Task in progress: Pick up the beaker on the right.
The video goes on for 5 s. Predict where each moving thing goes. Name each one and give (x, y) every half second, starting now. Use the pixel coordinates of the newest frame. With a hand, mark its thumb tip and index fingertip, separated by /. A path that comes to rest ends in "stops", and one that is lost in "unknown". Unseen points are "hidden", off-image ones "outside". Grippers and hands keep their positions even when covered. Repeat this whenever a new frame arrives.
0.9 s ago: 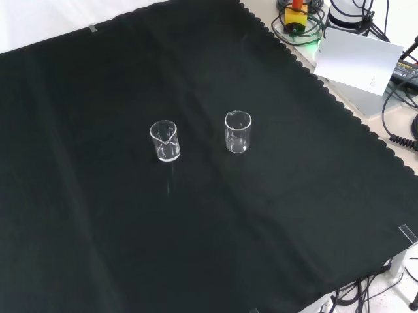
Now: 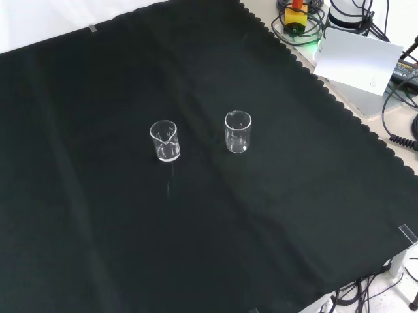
five-fingered robot hand: outside outside outside outside (192, 33)/(147, 24) (185, 50)/(140, 43) (181, 70)/(137, 68) (177, 91)/(133, 89) (184, 114)/(138, 115) (183, 120)/(137, 123) (183, 127)/(135, 132)

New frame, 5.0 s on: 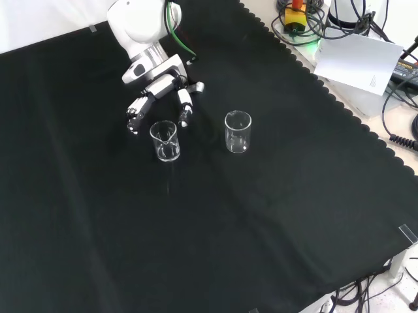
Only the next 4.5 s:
clear glass beaker: (165, 141) (165, 141) (165, 141) (165, 142) (165, 142) (164, 142) (162, 139) (162, 132) (160, 118) (166, 103)
five-fingered robot hand: (183, 127)/(135, 132) (182, 132)/(138, 138) (182, 136)/(138, 141) (181, 139)/(137, 143) (181, 142)/(138, 146) (180, 145)/(141, 149) (178, 146)/(145, 146) (178, 142)/(147, 136) (177, 128)/(141, 124) (185, 112)/(148, 113)

